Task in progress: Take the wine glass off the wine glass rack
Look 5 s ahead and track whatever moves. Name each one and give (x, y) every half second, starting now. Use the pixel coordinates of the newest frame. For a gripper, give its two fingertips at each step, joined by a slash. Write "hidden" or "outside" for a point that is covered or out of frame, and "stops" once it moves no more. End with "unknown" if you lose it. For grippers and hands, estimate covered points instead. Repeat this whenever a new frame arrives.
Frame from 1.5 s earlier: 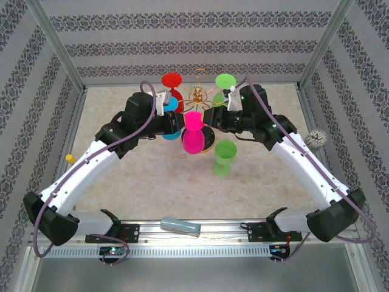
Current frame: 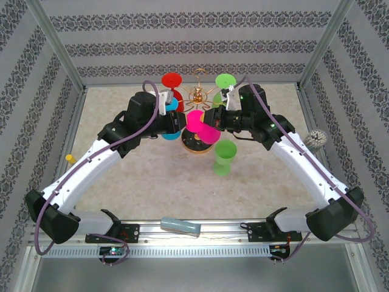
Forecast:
pink wine glass: (204, 128) (201, 127) (199, 127) (197, 122) (196, 118) (195, 117) (194, 117) (193, 117) (189, 120) (184, 126) (178, 138)
robot's left gripper: (184, 119)/(187, 119) (179, 116)/(182, 115) (177, 116)/(180, 116) (176, 115)/(178, 115) (175, 115)/(177, 115) (175, 115)/(177, 115) (174, 114)/(177, 114) (172, 114)/(175, 114) (171, 115)/(174, 115) (163, 116)/(166, 115) (147, 132)/(150, 131)
robot's right gripper: (201, 119)/(201, 119) (199, 117)/(199, 117) (197, 115)/(197, 115) (195, 110)/(195, 110) (197, 105)/(197, 105) (197, 103)/(197, 103) (197, 102)/(197, 102) (192, 105)/(192, 105) (189, 106)/(190, 106) (185, 110)/(185, 110) (179, 126)/(179, 126)

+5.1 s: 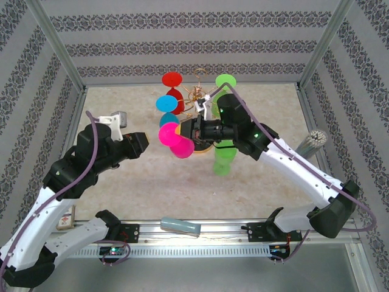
pink wine glass: (176, 141) (174, 153) (172, 166) (174, 166) (178, 160) (180, 156) (180, 154) (182, 157) (185, 160) stops
robot's left gripper: (144, 137)/(148, 136) (134, 161)/(141, 159) (135, 174)/(145, 171) (140, 180)/(151, 177) (148, 186)/(157, 181) (155, 181)/(163, 176) (159, 179)/(164, 175) (161, 177)/(163, 175) stops
robot's right gripper: (176, 132)/(176, 132) (166, 162)/(166, 162) (161, 186)/(161, 186) (164, 186)/(164, 186) (167, 185)/(167, 185) (167, 181)/(167, 181) (166, 181)/(166, 180) (165, 180)/(165, 180) (165, 183)/(166, 180) (163, 182)/(169, 174) (178, 167)/(186, 158)

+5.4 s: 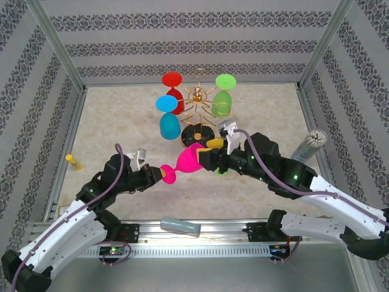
pink wine glass: (184, 162) (185, 160) (185, 160) (185, 159) (186, 159) (194, 164) (205, 170) (216, 176) (226, 182) stops
robot's left gripper: (165, 174)/(165, 174) (166, 171)/(166, 171) (166, 171)/(167, 171) (166, 171)/(167, 170) (164, 170)/(167, 168) (154, 169)/(160, 165) (144, 162)/(153, 160) stops
robot's right gripper: (197, 152)/(207, 145) (189, 157)/(198, 151) (185, 156)/(191, 152) (186, 156)/(186, 156) (187, 156)/(188, 156) (195, 162)/(195, 161) (200, 176)/(200, 176) (212, 182)/(212, 182) (217, 184)/(217, 184) (219, 182)/(220, 181) (219, 180)/(220, 180)

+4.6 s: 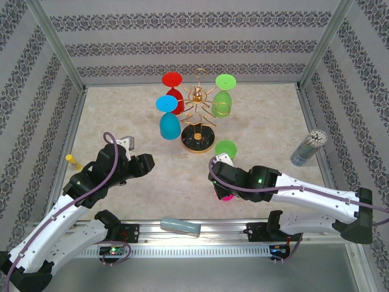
robot's left gripper: (143, 161)/(153, 159) (144, 161)/(153, 159) (143, 161)/(153, 159) (143, 145)/(153, 144) (139, 124)/(149, 122) (142, 112)/(150, 107) (141, 106)/(149, 101) (140, 105)/(147, 99) (138, 105)/(146, 100) (138, 108)/(145, 103) (137, 108)/(144, 103)
robot's right gripper: (220, 181)/(220, 181) (219, 180)/(220, 179) (216, 179)/(222, 176) (227, 152)/(235, 150) (204, 121)/(213, 120) (215, 88)/(224, 90) (240, 79)/(246, 85) (237, 76)/(241, 82) (234, 78)/(238, 84) (232, 81)/(234, 84) (233, 80)/(233, 80)

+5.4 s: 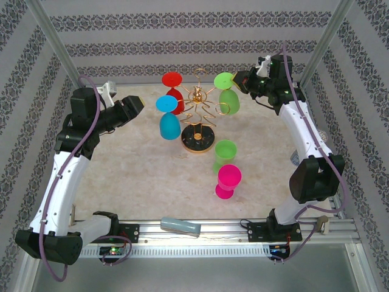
green wine glass: (227, 94) (222, 93) (223, 96) (224, 99) (234, 102) (247, 106) (245, 114) (226, 140) (203, 163) (185, 169) (175, 170)
robot's left gripper: (136, 108)/(143, 102) (135, 108)/(143, 103) (135, 108)/(142, 103) (135, 108)/(142, 103) (133, 108)/(140, 103) (131, 112)/(139, 106) (128, 120)/(136, 115) (125, 140)/(133, 135) (121, 159)/(130, 154) (125, 166)/(133, 161) (129, 175)/(137, 170)
robot's right gripper: (232, 79)/(232, 79) (229, 78)/(229, 78) (225, 81)/(225, 81) (228, 83)/(228, 83) (239, 89)/(239, 89) (252, 94)/(252, 94) (257, 99)/(258, 99) (229, 139)/(229, 139) (199, 169)/(199, 169) (178, 179)/(178, 178) (164, 188)/(164, 188)

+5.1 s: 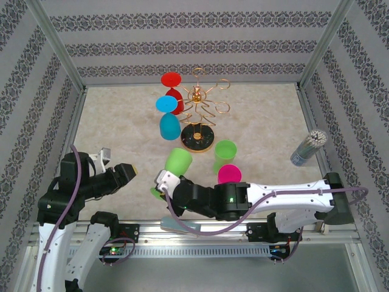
green wine glass: (173, 170) (173, 164) (169, 162) (165, 159) (163, 156) (162, 153) stops
robot's left gripper: (130, 177)/(137, 171) (136, 185)/(142, 178) (140, 185)/(145, 177) (142, 183)/(147, 175) (143, 182)/(147, 175) (145, 179)/(147, 175) (147, 175)/(147, 174) (147, 169)/(147, 169) stops
robot's right gripper: (162, 190)/(163, 190) (160, 190)/(160, 190) (157, 186)/(157, 186) (152, 186)/(152, 185) (148, 183)/(148, 183) (146, 182)/(146, 182) (144, 185)/(147, 180) (146, 182)/(153, 173) (163, 162)/(172, 152) (163, 153)/(173, 144) (159, 152)/(167, 144)

